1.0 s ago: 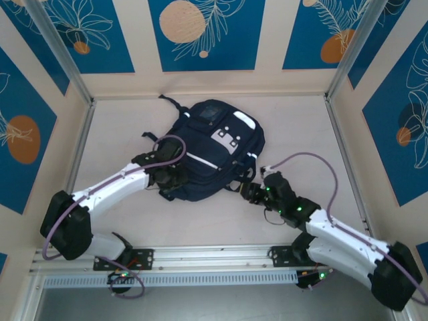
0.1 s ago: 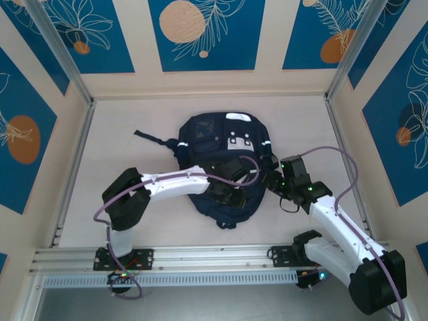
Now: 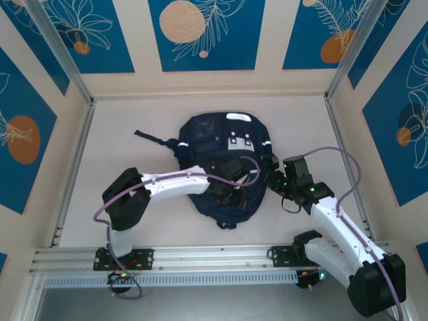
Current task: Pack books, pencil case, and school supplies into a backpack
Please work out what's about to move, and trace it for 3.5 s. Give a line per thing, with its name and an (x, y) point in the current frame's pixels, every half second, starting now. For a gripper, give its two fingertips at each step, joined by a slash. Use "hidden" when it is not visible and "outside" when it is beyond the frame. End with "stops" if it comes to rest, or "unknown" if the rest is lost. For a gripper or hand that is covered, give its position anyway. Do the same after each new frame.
robot's left gripper: (241, 205)/(244, 206) (228, 194)/(247, 205) (154, 142)/(180, 149) (125, 159)/(149, 160) (133, 148)/(155, 151) (130, 152)/(153, 153) stops
robot's right gripper: (276, 177)/(284, 182) (267, 165)/(289, 174) (275, 152)/(300, 155) (285, 160)/(308, 163) (284, 154)/(305, 158) (277, 146)/(299, 148) (276, 148)/(297, 149) (275, 149)/(296, 149)

